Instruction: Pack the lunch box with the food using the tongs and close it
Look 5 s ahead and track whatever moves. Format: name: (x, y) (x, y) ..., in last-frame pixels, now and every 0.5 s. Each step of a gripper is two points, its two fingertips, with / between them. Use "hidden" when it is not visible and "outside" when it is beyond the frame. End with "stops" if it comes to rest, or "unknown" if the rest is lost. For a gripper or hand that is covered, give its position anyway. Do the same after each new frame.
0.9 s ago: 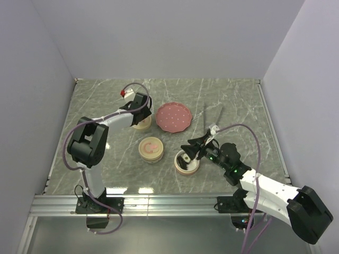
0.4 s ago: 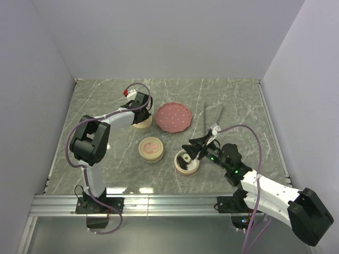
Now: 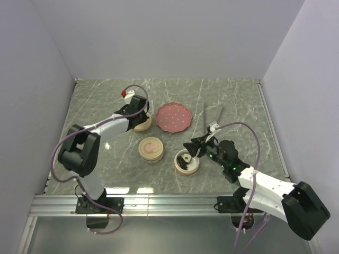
round beige lid: (141, 122) (163, 115) (182, 140) (187, 151) (190, 161) (188, 162) (187, 160) (183, 153) (182, 151) (181, 150) (180, 149)
round beige lunch box with sushi: (187, 162) (187, 162) (187, 162) (187, 162) (187, 162) (187, 162) (186, 161) (183, 155) (182, 153) stops
robot's left gripper: (143, 117)/(143, 117) (158, 110)/(158, 110) (182, 143)/(182, 143) (190, 155)/(190, 155) (194, 159)/(194, 159) (189, 159)/(189, 159) (192, 158)/(192, 158) (188, 150)/(188, 150) (187, 148)/(187, 148) (185, 147)/(188, 148) (172, 148)/(184, 150)
robot's right gripper: (184, 143)/(191, 139) (197, 127)/(207, 126) (216, 125)/(227, 129) (216, 126)/(227, 130) (216, 126)/(226, 130) (215, 127)/(226, 130) stops

